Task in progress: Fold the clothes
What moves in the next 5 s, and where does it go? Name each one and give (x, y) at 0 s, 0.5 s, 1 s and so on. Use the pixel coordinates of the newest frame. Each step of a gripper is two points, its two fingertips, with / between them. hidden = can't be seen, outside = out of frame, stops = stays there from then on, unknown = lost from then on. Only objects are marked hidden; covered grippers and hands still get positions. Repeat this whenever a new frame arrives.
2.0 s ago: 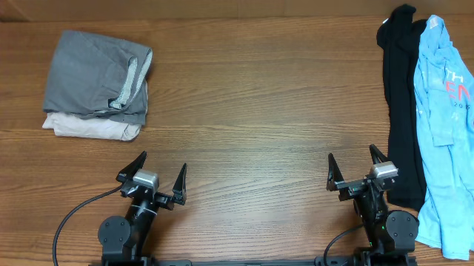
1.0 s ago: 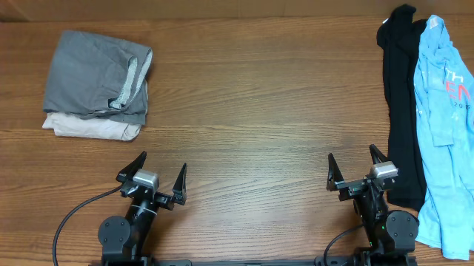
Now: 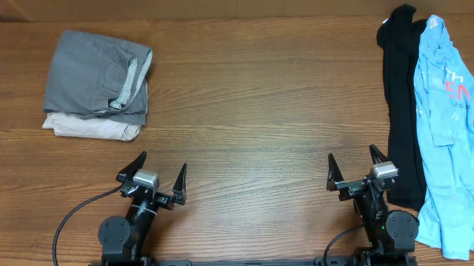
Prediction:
robot's left gripper: (147, 153)/(185, 164) (147, 153)/(185, 164) (147, 153)/(185, 164) (147, 153)/(185, 164) (147, 153)/(185, 164) (147, 153)/(185, 164) (143, 153)/(182, 163) (146, 129)/(184, 139) (147, 126)/(185, 131) (152, 133)/(188, 135) (180, 112)/(218, 120)
robot's right gripper: (331, 155)/(370, 146) (331, 155)/(370, 146) (331, 155)/(370, 146) (331, 155)/(370, 146) (331, 155)/(370, 146) (329, 155)/(367, 146) (332, 155)/(371, 147) (341, 158)/(382, 150) (333, 126)/(370, 127) (315, 117)/(345, 122) (409, 91)/(440, 116)

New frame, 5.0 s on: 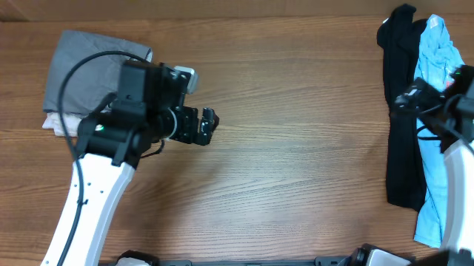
light blue t-shirt: (449, 137) (449, 137) (449, 137) (449, 137) (449, 137) (449, 137) (450, 129) (428, 131) (368, 120) (321, 137) (302, 149)
robot's left gripper: (180, 112)/(218, 120) (198, 119)/(234, 131) (199, 120)/(234, 131) (199, 118)/(235, 130) (198, 118)/(234, 129) (198, 118)/(234, 129) (199, 115)/(235, 127) (188, 97)/(228, 109) (119, 84)/(165, 85) (92, 90)/(138, 84) (113, 85)/(157, 84)
robot's right gripper: (409, 91)/(440, 116) (439, 117)/(447, 139) (448, 124)/(453, 142) (446, 132)/(450, 153) (444, 137)/(447, 150) (446, 140)/(446, 140) (459, 99)/(459, 99) (373, 80)/(373, 80) (267, 98)/(267, 98) (203, 149)/(211, 147) (279, 102)/(307, 111)

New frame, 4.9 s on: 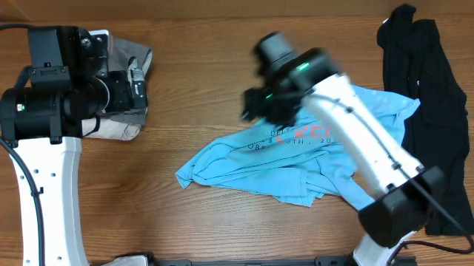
light blue t-shirt: (304, 149) (296, 148) (296, 148) (296, 148) (296, 148) (277, 130) (265, 120) stops
robot's left gripper: (101, 88)/(147, 84) (176, 91)/(209, 97) (250, 86)/(275, 104) (270, 95)/(289, 111) (279, 104)/(279, 104) (230, 48)/(230, 48) (159, 38)/(192, 46) (140, 41)/(183, 39) (134, 75)/(180, 70) (136, 122)/(179, 116) (145, 140)/(183, 134)
robot's right gripper: (248, 117)/(274, 120) (363, 104)/(387, 124) (366, 133)/(386, 154) (365, 133)/(384, 153) (365, 132)/(384, 153) (364, 132)/(383, 153) (360, 129)/(379, 149) (368, 121)/(390, 142) (339, 153)/(368, 166) (300, 161)/(323, 169) (294, 165)/(309, 170)

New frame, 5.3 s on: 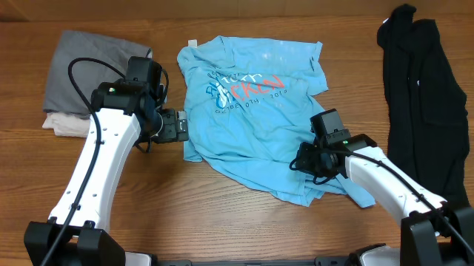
light blue t-shirt: (265, 120) (267, 118) (270, 115) (272, 115) (275, 116) (277, 116) (287, 118) (265, 149) (261, 164) (272, 139) (267, 106)
robot's left gripper: (145, 139)/(183, 134) (144, 146)/(182, 142) (157, 165)/(192, 161) (168, 157)/(202, 156) (187, 160)/(215, 165) (190, 165)/(191, 165) (152, 96)/(152, 96) (100, 103)/(101, 103) (88, 102)/(88, 102) (146, 43)/(146, 43) (175, 5)/(175, 5)
robot's right gripper: (300, 165)/(303, 166) (322, 163)/(322, 163) (365, 170)/(365, 170) (399, 171)/(399, 171) (410, 172)/(410, 172) (409, 170)/(409, 170) (448, 144)/(448, 145) (473, 149)/(473, 149) outside (454, 95)/(454, 95) (399, 45)/(399, 46)

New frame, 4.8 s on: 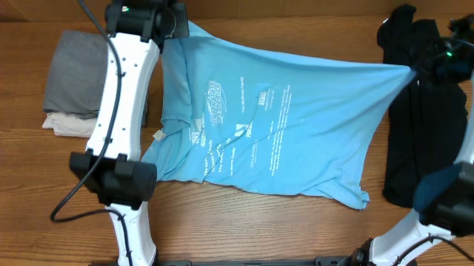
light blue t-shirt: (270, 118) (263, 89) (259, 92) (259, 92) (259, 92) (259, 92) (259, 92) (260, 93) (262, 86) (263, 79) (264, 78)
robot's left gripper: (166, 23)/(166, 23) outside (169, 12)/(199, 4) (154, 18)/(190, 12) (147, 68)/(190, 64) (163, 106)/(190, 104) (185, 133)/(198, 132) (187, 133)/(188, 133) (179, 99)/(180, 99) (165, 83)/(198, 83) (181, 101)/(215, 107)
robot's right gripper: (413, 65)/(413, 66) (377, 23)/(377, 23) (354, 24)/(380, 37) (377, 21)/(408, 40) (366, 82)/(403, 102) (336, 136)/(363, 150) (332, 148)/(350, 157) (345, 156)/(345, 156) (359, 139)/(360, 139) (378, 104)/(378, 104) (380, 104)/(380, 104)

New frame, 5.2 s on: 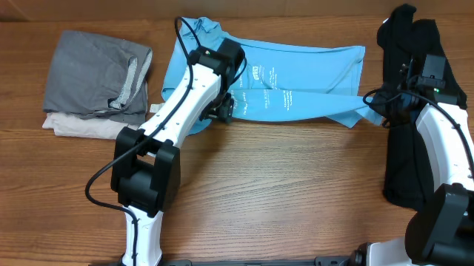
light blue t-shirt: (264, 78) (264, 78) (265, 81) (271, 99) (275, 108) (274, 105) (274, 104) (274, 103) (274, 103) (274, 104) (276, 107)
robot's left gripper: (188, 112)/(216, 119) (197, 122)/(211, 124) (189, 129)/(190, 129) (171, 128)/(171, 128) (164, 118)/(165, 119) (174, 91)/(174, 91) (166, 94)/(200, 98) (178, 116)/(207, 119) (182, 117)/(203, 121) (194, 118)/(194, 118) (178, 103)/(178, 103)
robot's right gripper: (380, 105)/(380, 105) (379, 105)/(379, 105) (375, 111)/(376, 111) (370, 144)/(370, 144) (383, 147)/(383, 147) (374, 125)/(374, 125) (368, 119)/(373, 121) (369, 120)/(374, 123) (369, 120)/(374, 123) (371, 122)/(372, 122) (375, 134)/(375, 134)

